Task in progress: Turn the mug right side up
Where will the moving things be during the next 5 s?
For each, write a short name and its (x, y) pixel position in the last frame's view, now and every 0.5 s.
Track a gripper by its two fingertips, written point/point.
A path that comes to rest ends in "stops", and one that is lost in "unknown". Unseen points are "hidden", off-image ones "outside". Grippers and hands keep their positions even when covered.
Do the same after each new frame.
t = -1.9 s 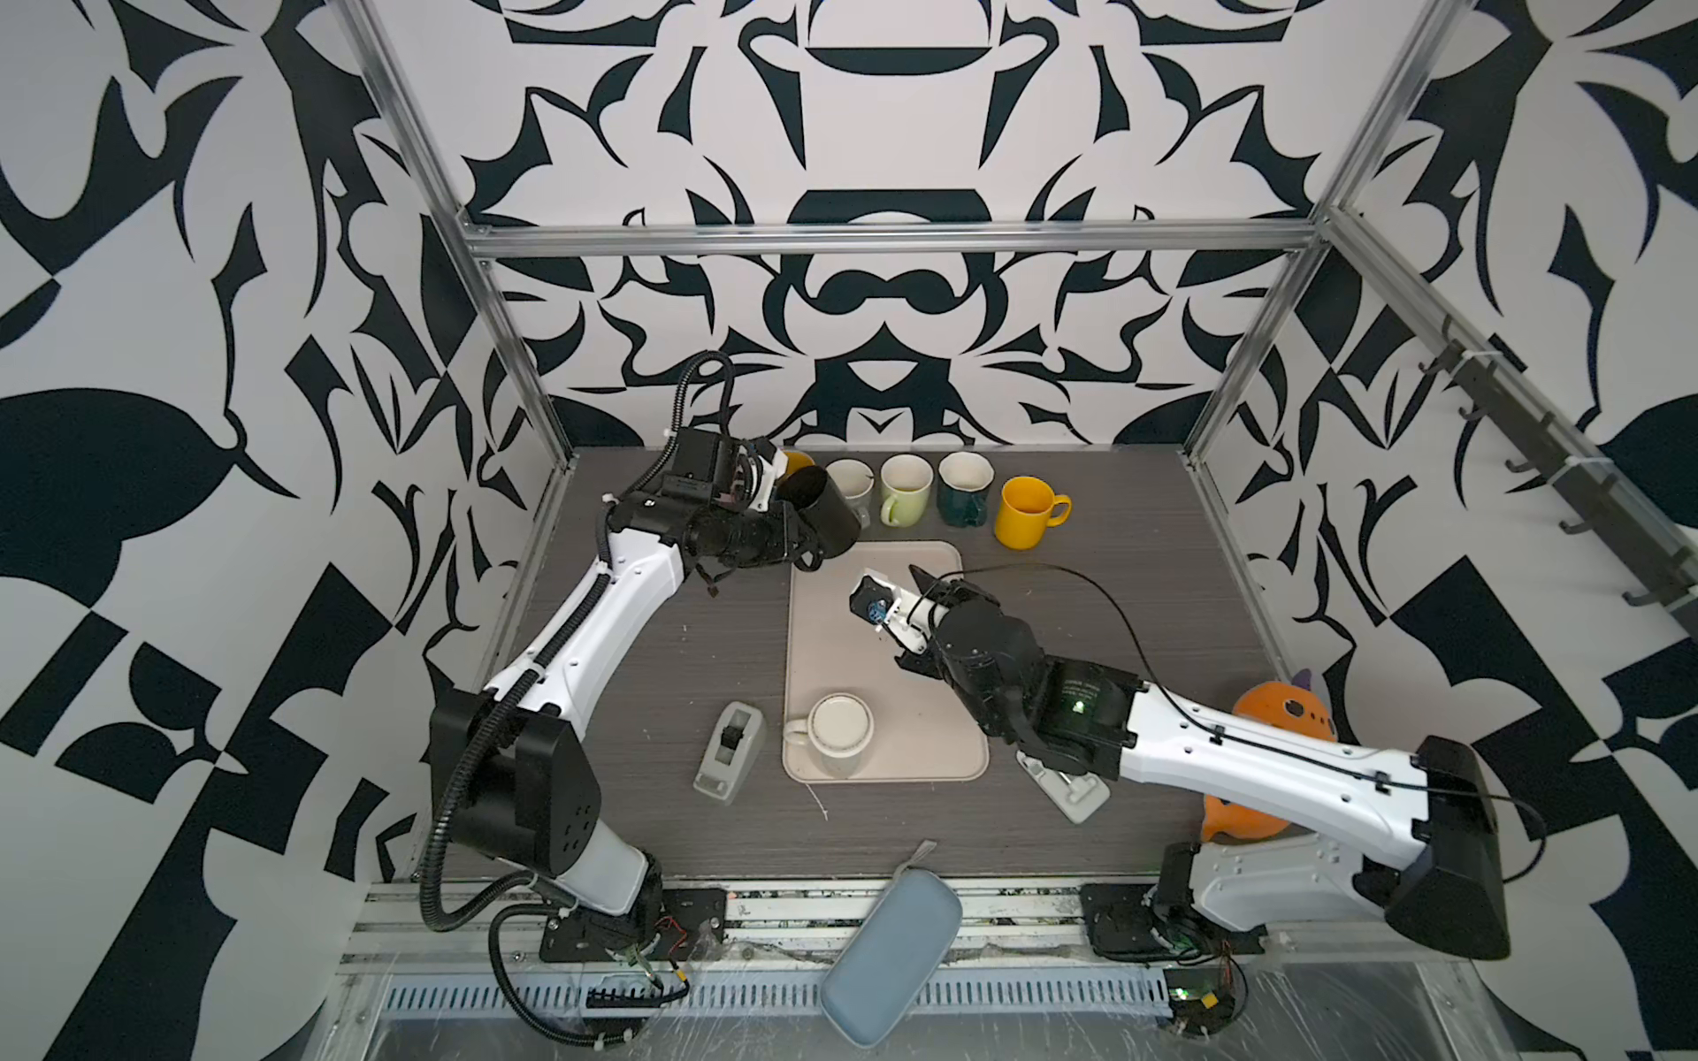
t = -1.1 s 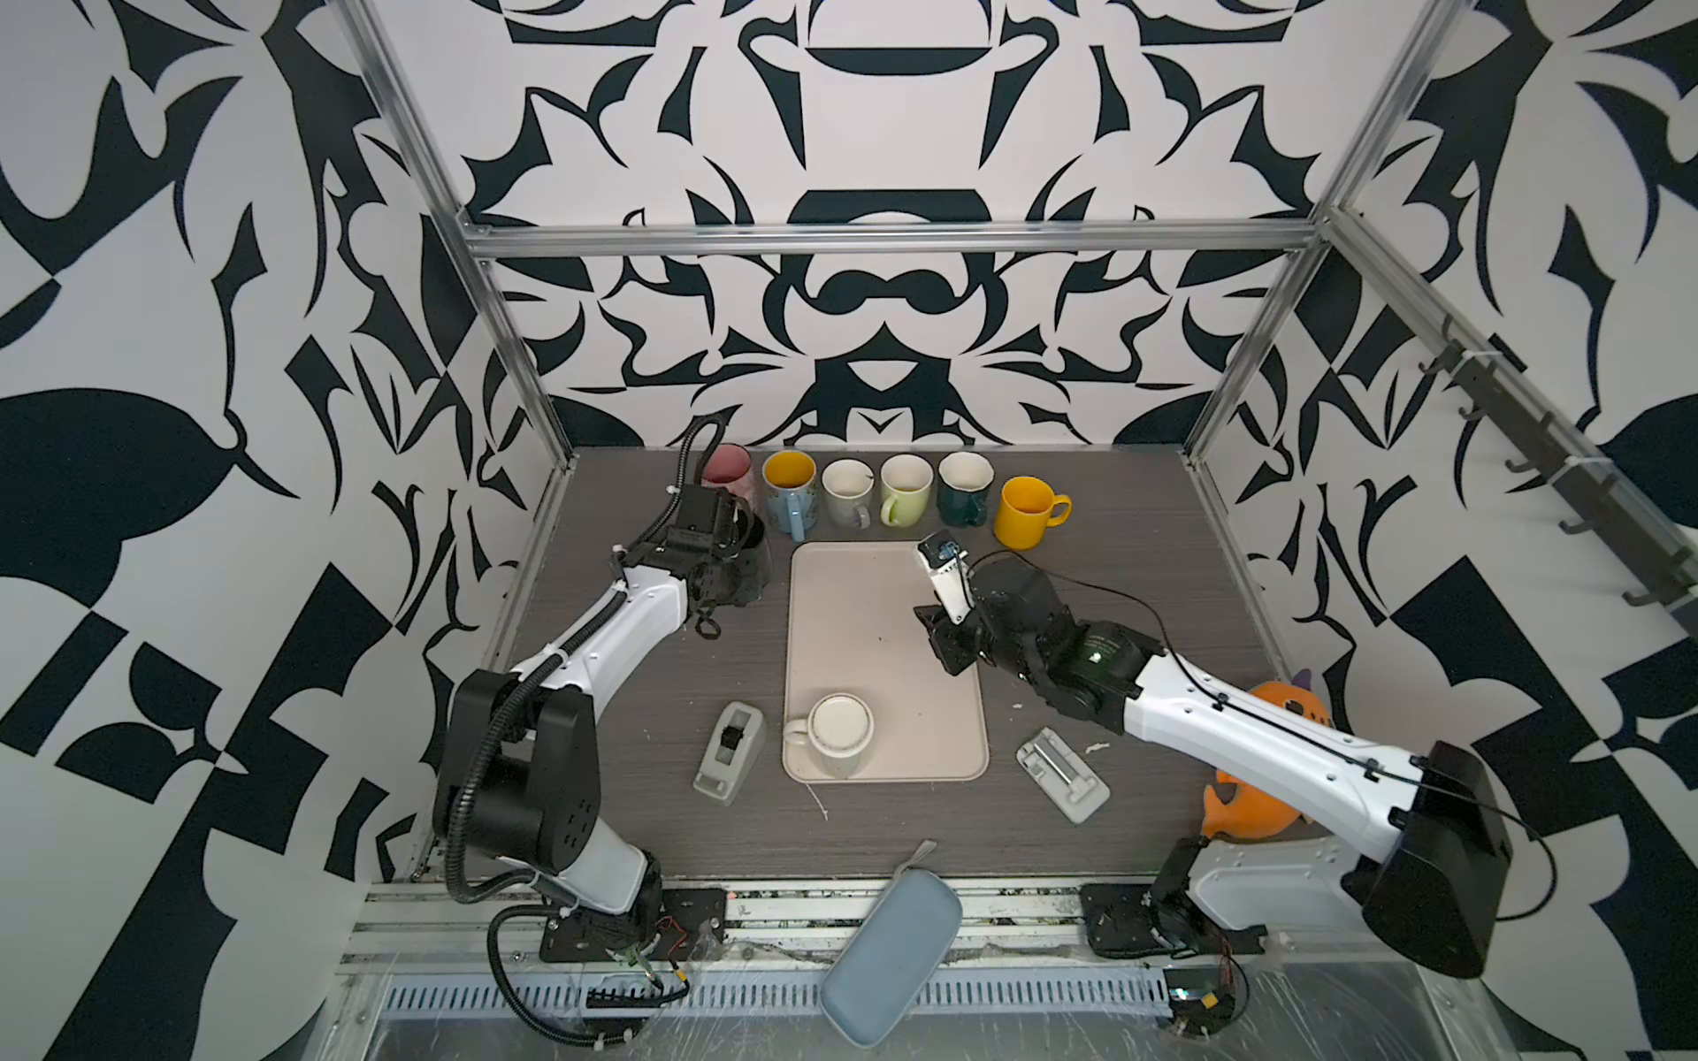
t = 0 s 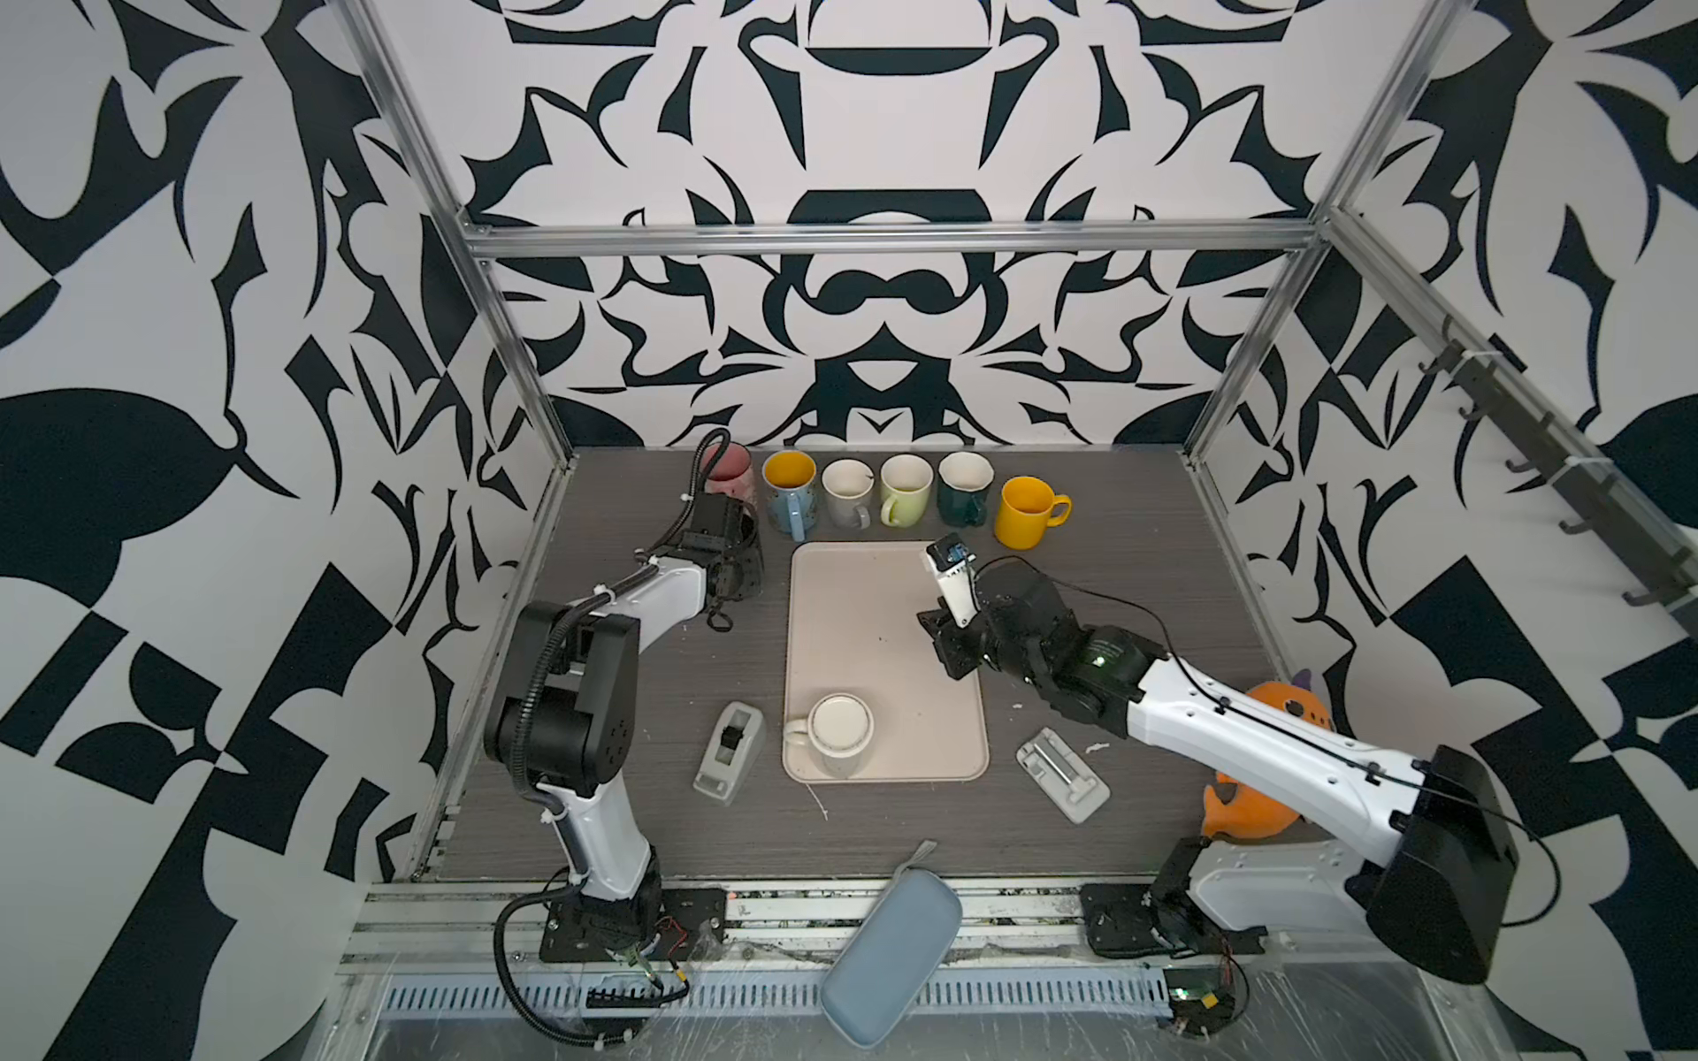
white mug with red interior: (838, 732) (838, 732) (838, 732) (838, 732) (838, 732) (838, 732) (838, 732) (838, 732) (841, 730) (843, 729) (833, 692)
robot's left gripper: (729, 574)/(742, 572) (713, 574)/(750, 567) (710, 549)/(749, 531) (762, 655)/(771, 611) (806, 729)/(812, 685) (798, 749)/(807, 705) (789, 752)/(796, 717) (795, 745)/(801, 711) (801, 733)/(805, 710) (810, 718)/(811, 706) (791, 674)/(793, 662)

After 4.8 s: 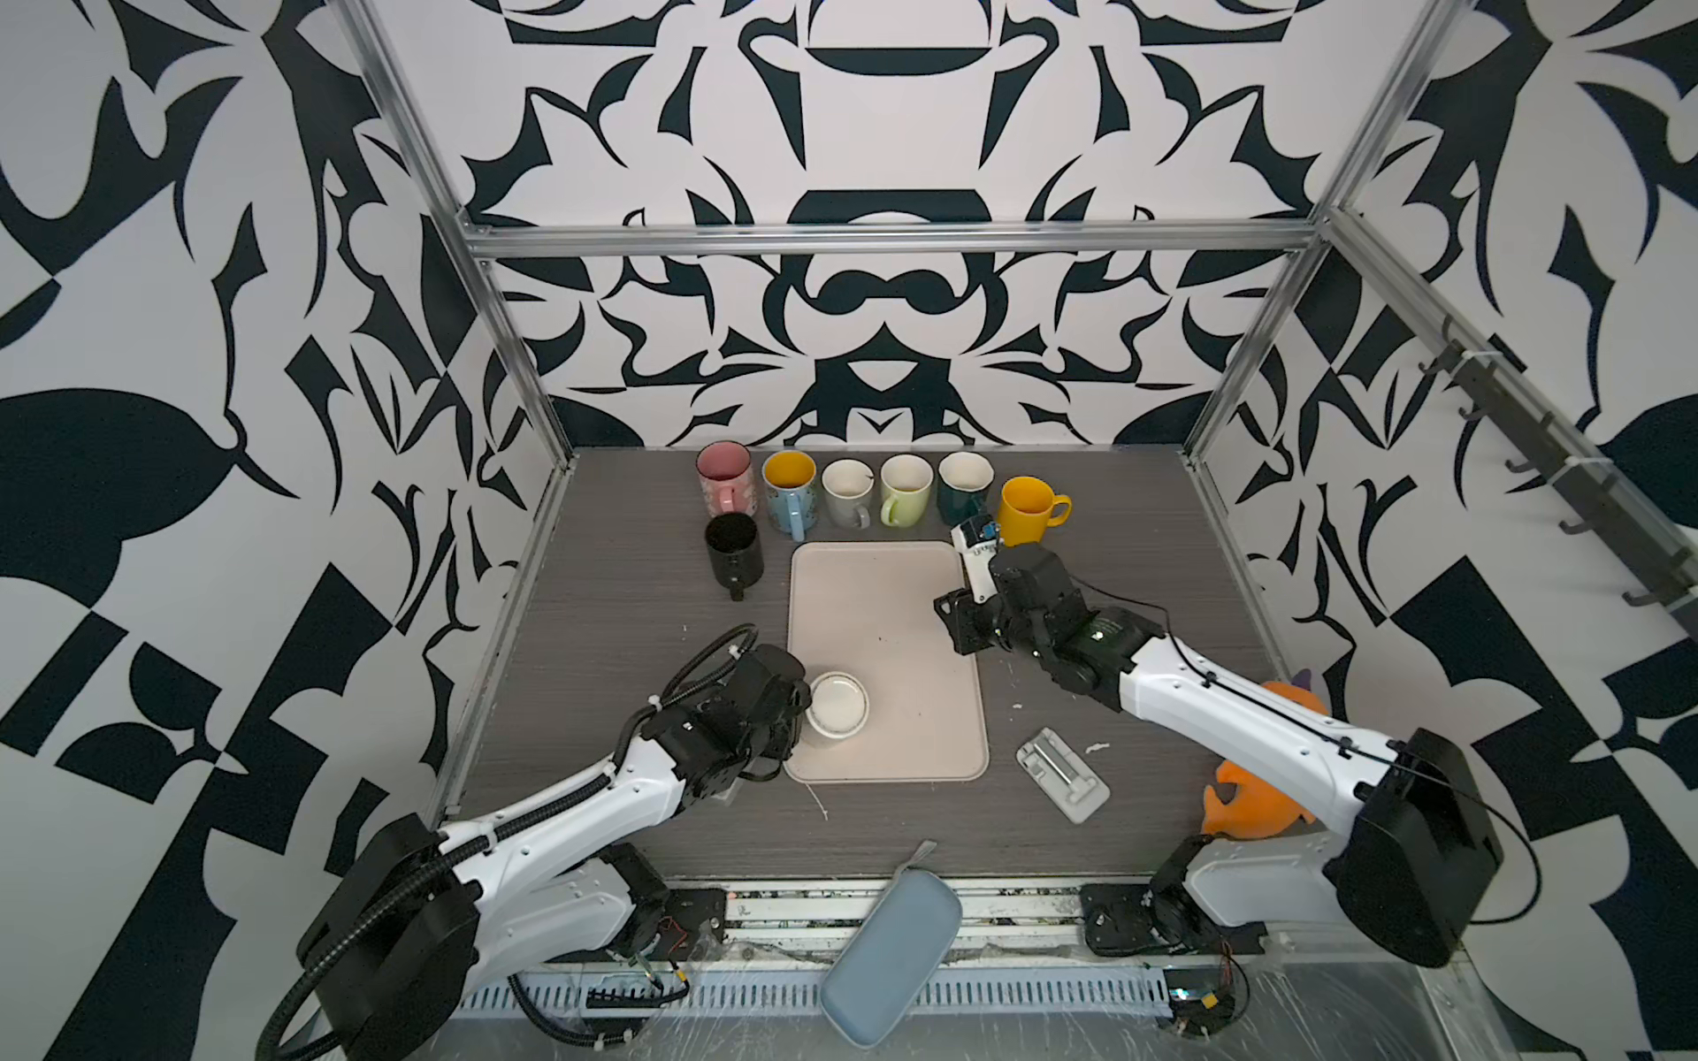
white mug with red interior: (833, 706) (833, 665) (833, 624) (831, 591) (836, 567) (859, 548) (873, 542) (881, 539) (905, 540) (946, 550) (987, 562)
robot's left gripper: (795, 693)/(796, 680) (799, 641)/(803, 632) (845, 578)/(853, 575) (876, 587)/(885, 592) (895, 589)/(902, 597) (904, 578)/(907, 586) (914, 575)/(916, 583) (915, 576)/(916, 584) (918, 569)/(925, 602) (893, 563)/(911, 606) (776, 515)/(830, 543)
robot's right gripper: (933, 607)/(951, 602) (934, 608)/(951, 604) (937, 614)/(954, 609) (947, 570)/(964, 566) (920, 547)/(940, 538) (912, 566)/(930, 554) (896, 586)/(913, 575) (911, 580)/(913, 579) (920, 572)/(922, 571) (956, 563)/(959, 562) (1003, 603)/(1006, 603)

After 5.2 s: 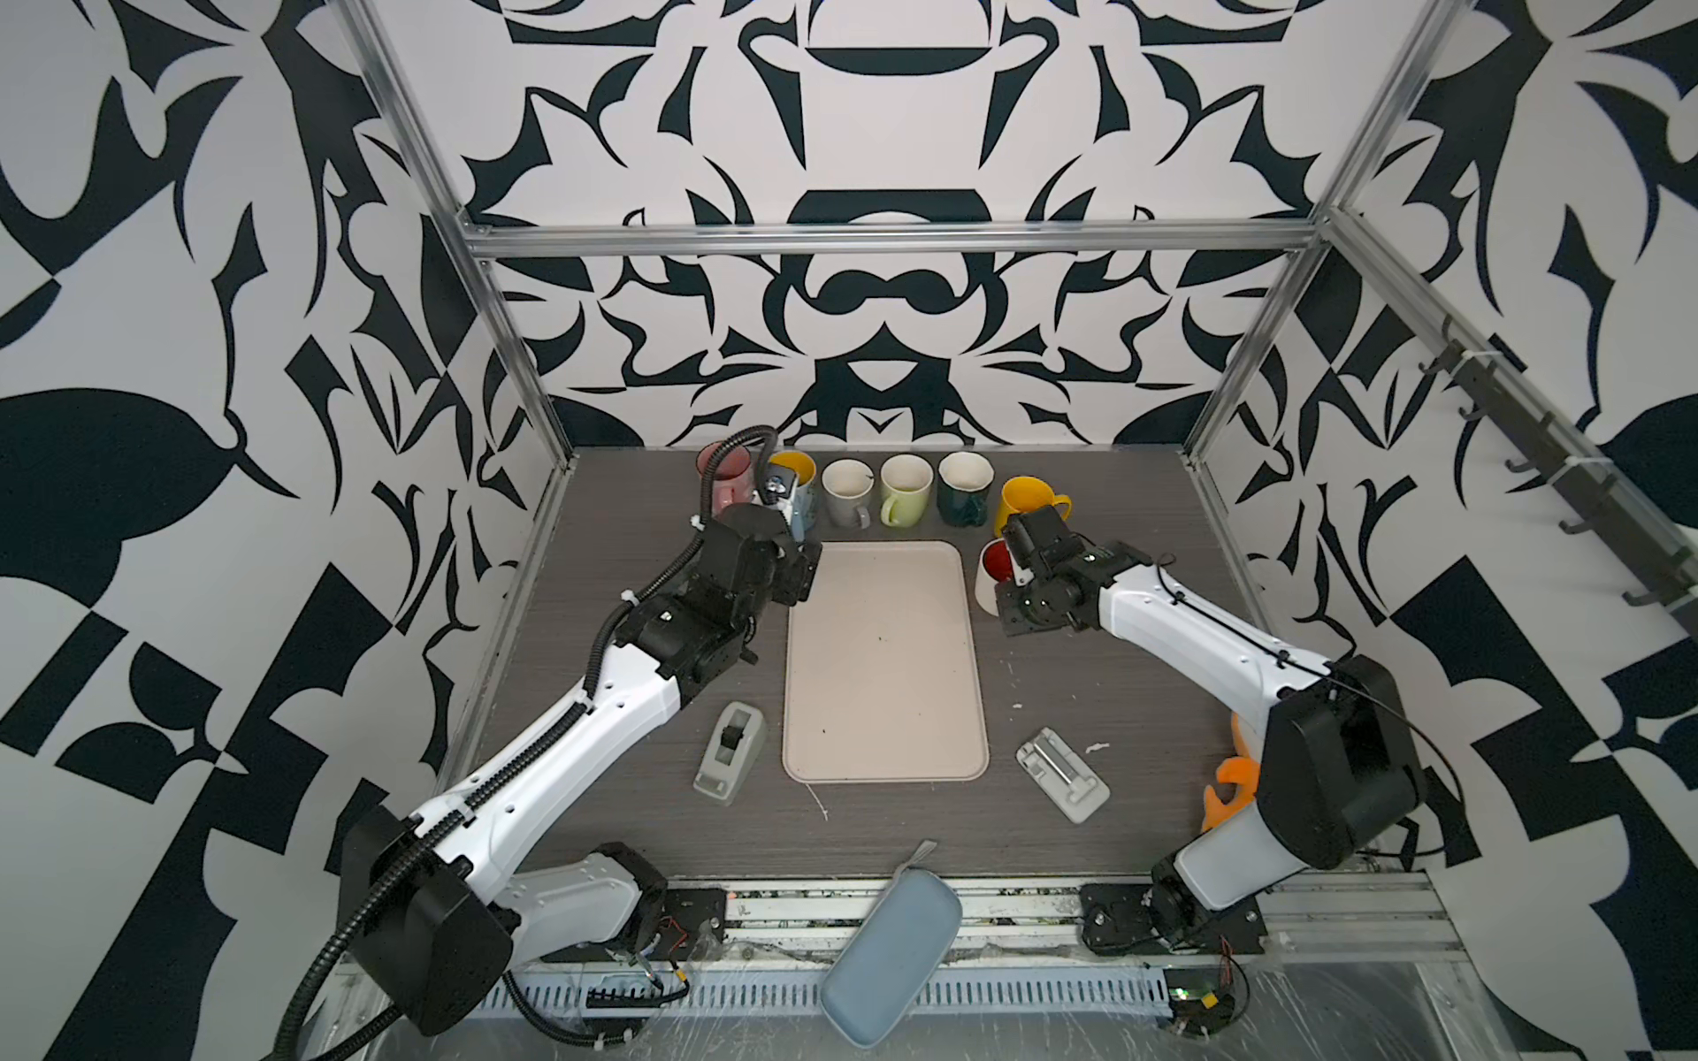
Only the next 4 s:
robot's left gripper: (747, 519)/(806, 536) (706, 526)/(770, 522) (703, 530)/(776, 524) (700, 534)/(774, 528) (624, 573)/(699, 556) (588, 625)/(659, 606) (610, 623)/(677, 611) (604, 605)/(670, 591) (604, 606)/(671, 592)
robot's right gripper: (1018, 615)/(1020, 614) (1016, 613)/(1018, 613) (1009, 610)/(1012, 610) (985, 607)/(1033, 605) (1011, 560)/(1079, 559) (1091, 601)/(1161, 609) (1081, 608)/(1147, 613) (1065, 623)/(1128, 623) (1065, 617)/(1128, 617)

